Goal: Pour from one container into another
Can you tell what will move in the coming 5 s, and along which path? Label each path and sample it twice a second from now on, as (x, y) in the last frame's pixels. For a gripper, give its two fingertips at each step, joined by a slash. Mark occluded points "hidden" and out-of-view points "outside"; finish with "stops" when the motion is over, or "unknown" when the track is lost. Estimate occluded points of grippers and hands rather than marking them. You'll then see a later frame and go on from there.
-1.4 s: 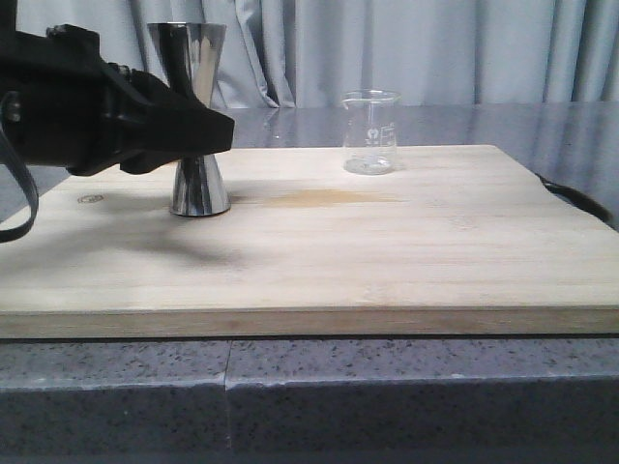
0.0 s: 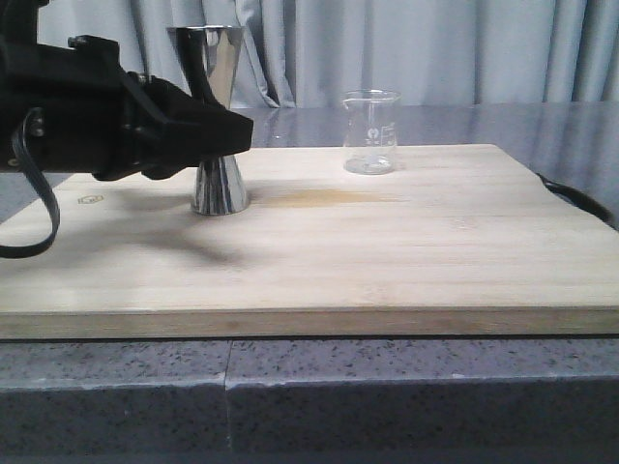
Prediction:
robot's left gripper: (243, 140)/(254, 142) (243, 140)/(254, 142) (243, 140)/(254, 142) (243, 140)/(254, 142) (242, 144)/(257, 147) (235, 158)/(268, 167) (231, 157)/(274, 169) (214, 155)/(260, 163) (184, 127)/(232, 131) outside outside

